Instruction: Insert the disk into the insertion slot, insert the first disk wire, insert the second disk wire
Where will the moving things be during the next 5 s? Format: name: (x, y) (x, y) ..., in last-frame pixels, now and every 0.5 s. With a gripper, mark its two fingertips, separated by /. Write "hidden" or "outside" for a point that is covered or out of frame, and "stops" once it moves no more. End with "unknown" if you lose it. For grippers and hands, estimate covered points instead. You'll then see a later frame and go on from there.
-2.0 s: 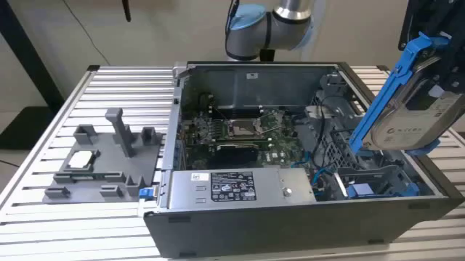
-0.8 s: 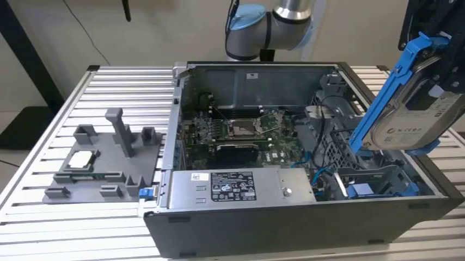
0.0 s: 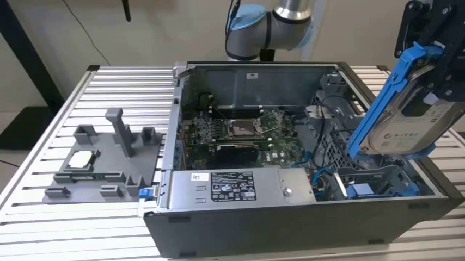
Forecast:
hard disk in blue caddy: (416, 107) (415, 111) (413, 115) (411, 118) (410, 120) (409, 121) (408, 123) (408, 125) (407, 126) (404, 130) (402, 134)
gripper: (398, 102)/(409, 114) (395, 106)/(407, 118) (394, 109)/(405, 121) (393, 112)/(404, 124) (392, 115)/(403, 127) (391, 118)/(402, 130) (391, 118)/(401, 130) (391, 118)/(401, 130) (390, 119)/(400, 131) (387, 124)/(397, 136) (386, 129)/(396, 141)

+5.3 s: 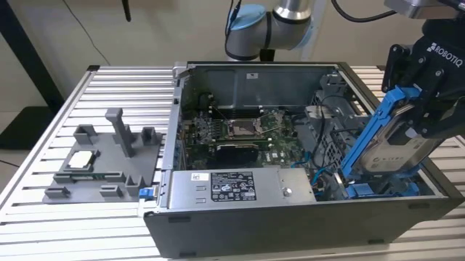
hard disk in blue caddy: (400, 136) (400, 136) (399, 138) (398, 139) (396, 141) (395, 143) (393, 145) (391, 148) (388, 151) (386, 154) (385, 156)
gripper: (386, 130)/(396, 142) (386, 130)/(396, 142) (385, 131)/(395, 144) (384, 134)/(394, 146) (381, 134)/(390, 146) (381, 136)/(390, 148) (381, 137)/(390, 149) (379, 141)/(388, 153) (376, 146)/(385, 157) (374, 149)/(382, 161) (374, 149)/(382, 161)

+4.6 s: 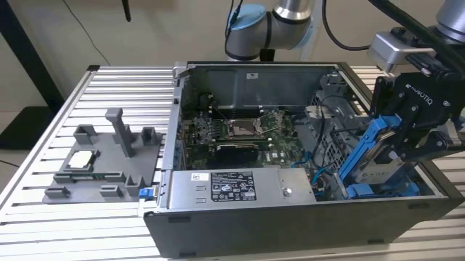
hard disk in blue caddy: (386, 154) (385, 157) (383, 162) (379, 165) (361, 189) stops
gripper: (374, 149)/(382, 161) (374, 149)/(382, 161) (373, 146)/(385, 162) (372, 143)/(386, 163) (370, 142)/(379, 155) (371, 143)/(377, 152) (375, 136)/(381, 145) (369, 127)/(374, 136) (364, 123)/(369, 133) stops

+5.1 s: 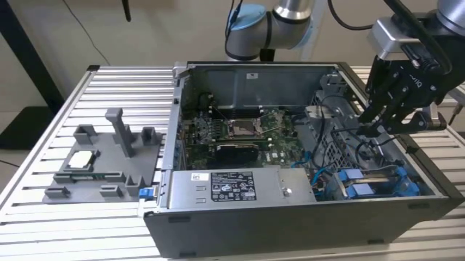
gripper: (364, 121)/(371, 135) (364, 122)/(370, 135) (363, 122)/(369, 135) (364, 125)/(367, 131) (364, 125)/(366, 130) (364, 125)/(366, 130) (364, 126)/(366, 130) (366, 130)/(368, 135) (369, 136)/(371, 140) (371, 141)/(374, 145) (373, 146)/(377, 150)

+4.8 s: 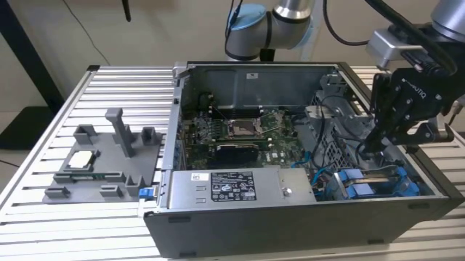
gripper: (372, 144)/(376, 148) (374, 148)/(377, 152) (374, 150)/(378, 154) (375, 151)/(378, 156) (375, 151)/(378, 156) (375, 152)/(378, 156) (374, 152)/(377, 157) (375, 153)/(378, 158) (377, 155)/(380, 159) (382, 156)/(385, 160) (385, 158)/(389, 162)

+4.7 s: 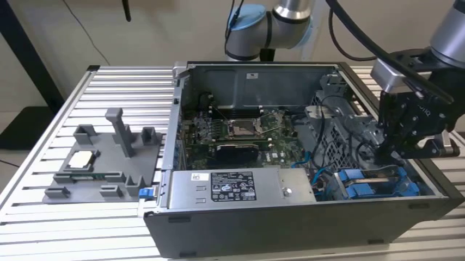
gripper: (383, 156)/(386, 161) (386, 159)/(389, 163) (387, 160)/(390, 165) (387, 161)/(390, 166) (387, 162)/(390, 167) (387, 163)/(390, 167) (387, 163)/(390, 168) (387, 164)/(390, 168) (386, 165)/(389, 169) stops

